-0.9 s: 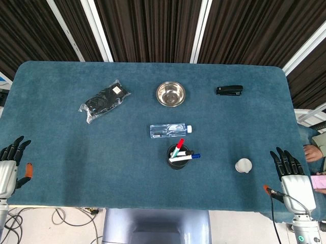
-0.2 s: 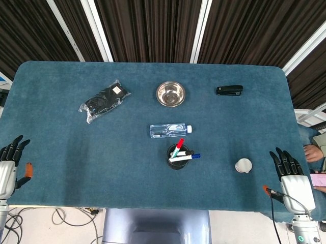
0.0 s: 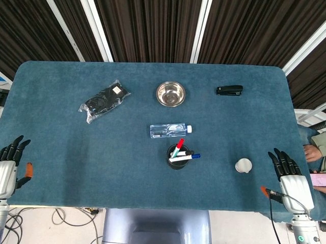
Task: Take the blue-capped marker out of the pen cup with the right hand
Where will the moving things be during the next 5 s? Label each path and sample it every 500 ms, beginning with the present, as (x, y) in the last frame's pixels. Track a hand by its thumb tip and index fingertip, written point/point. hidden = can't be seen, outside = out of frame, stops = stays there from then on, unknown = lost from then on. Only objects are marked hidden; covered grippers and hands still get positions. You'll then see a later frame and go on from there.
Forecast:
blue-capped white marker: (184, 158) (184, 158) (184, 158) (184, 158) (184, 158) (184, 158) (184, 158) (184, 158) (185, 157) (199, 142) (215, 132)
right robot hand: (261, 187)/(268, 152) (255, 188)/(267, 152) (237, 176)/(243, 148) (219, 167)/(222, 150) (205, 161)/(207, 149) (197, 160)/(199, 150) (198, 158)/(199, 152) (197, 158)/(198, 153) (197, 157)/(199, 152) (209, 141)/(211, 136) (222, 131)/(225, 126)

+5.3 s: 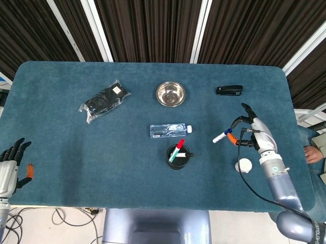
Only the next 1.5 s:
blue-capped white marker: (222, 136) (215, 146) (202, 149) (197, 150)
right robot hand: (228, 134)/(231, 128) (221, 146)/(222, 137) (216, 152)/(218, 126) (224, 152)/(228, 120)

